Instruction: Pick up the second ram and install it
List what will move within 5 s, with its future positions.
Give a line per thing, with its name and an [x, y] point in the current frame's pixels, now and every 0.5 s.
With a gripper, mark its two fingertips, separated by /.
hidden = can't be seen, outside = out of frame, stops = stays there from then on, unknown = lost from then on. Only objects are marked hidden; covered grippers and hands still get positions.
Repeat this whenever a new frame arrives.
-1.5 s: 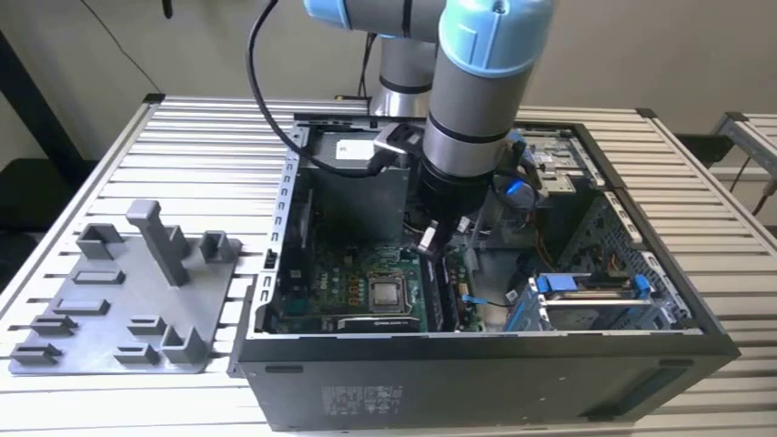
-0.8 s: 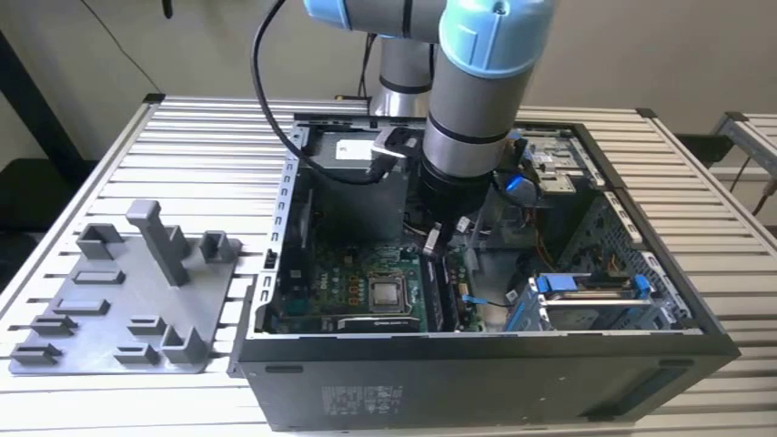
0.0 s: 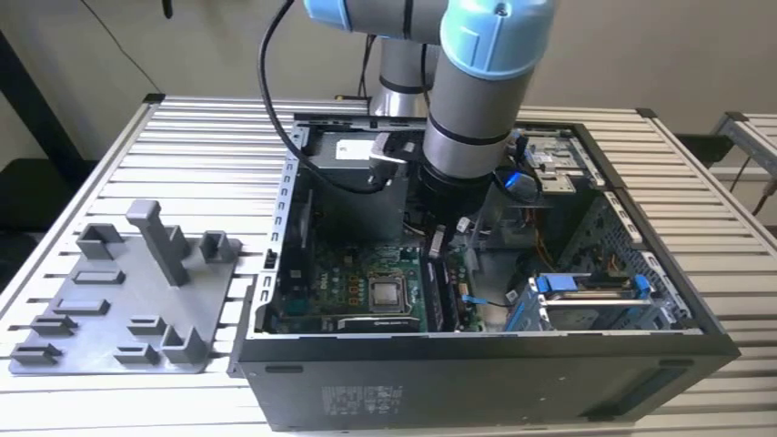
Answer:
gripper: [434, 257]/[434, 257] [434, 260]/[434, 260] [436, 263]/[436, 264] [438, 264]/[437, 264] [437, 266]/[437, 267] [438, 271]/[438, 271] stops

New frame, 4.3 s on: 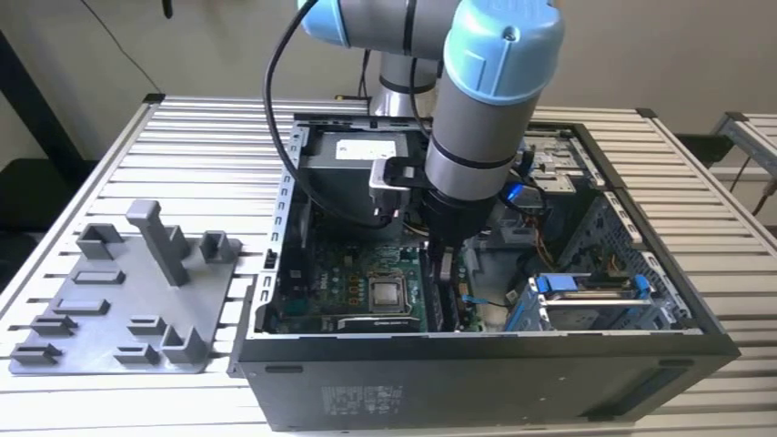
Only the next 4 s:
gripper: [436, 274]/[436, 274] [436, 275]/[436, 276] [435, 278]/[435, 278] [436, 274]/[436, 275] [438, 264]/[438, 265] [439, 258]/[439, 258] stops

